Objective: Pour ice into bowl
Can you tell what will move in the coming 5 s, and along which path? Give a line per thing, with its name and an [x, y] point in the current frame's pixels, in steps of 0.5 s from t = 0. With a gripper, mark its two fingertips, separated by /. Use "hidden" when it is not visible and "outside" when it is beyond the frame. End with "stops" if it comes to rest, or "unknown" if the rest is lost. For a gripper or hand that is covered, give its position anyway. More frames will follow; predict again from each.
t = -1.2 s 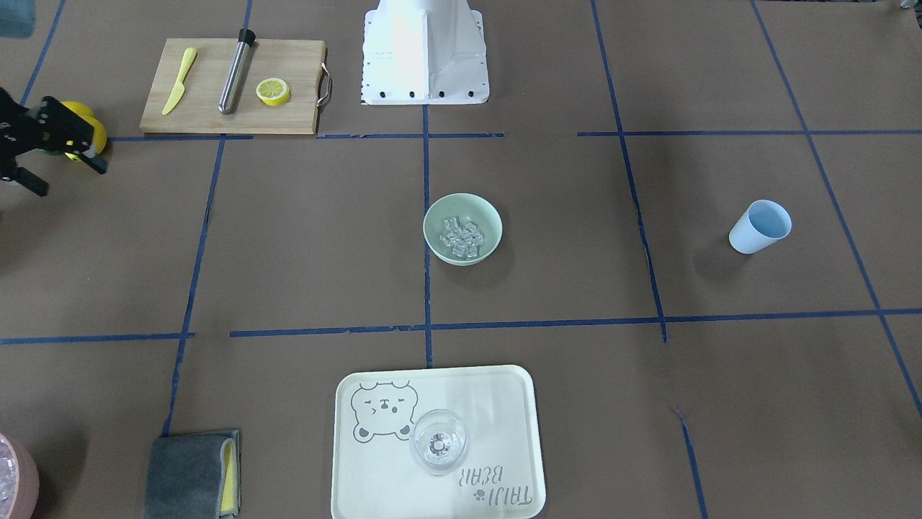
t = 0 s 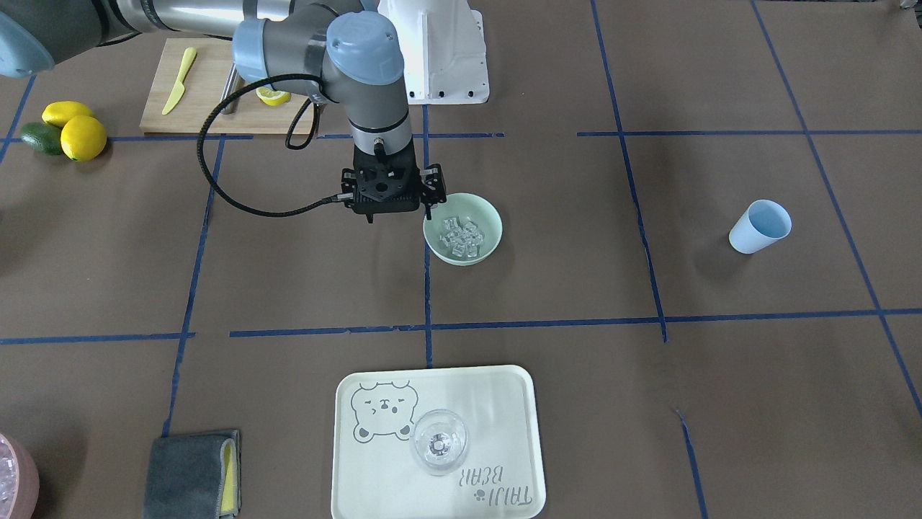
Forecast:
green bowl with ice: [462, 229] [463, 231] [464, 233] [434, 227] [378, 213] [301, 203] [196, 200] [140, 205] [110, 212] [104, 215] [104, 215]
robot's right gripper: [429, 220]/[376, 223] [449, 233]/[401, 236] [438, 240]/[413, 241] [427, 238]/[425, 238] [379, 223]/[376, 224] [250, 215]/[247, 216] [122, 209]/[119, 209] [83, 219]/[80, 220] [73, 223]/[70, 224] [73, 225]/[62, 227] [57, 226]/[15, 233]

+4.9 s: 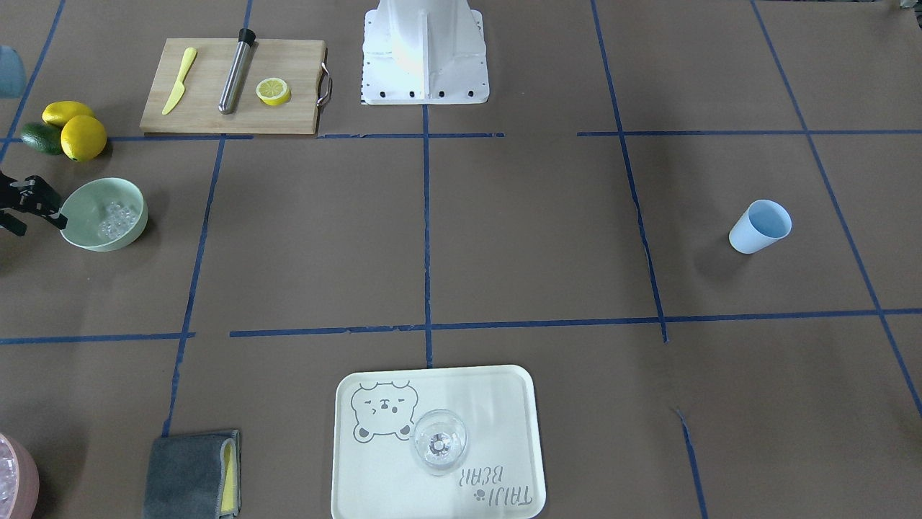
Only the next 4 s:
robot's right gripper: [63, 227]/[27, 233] outside outside outside outside stops

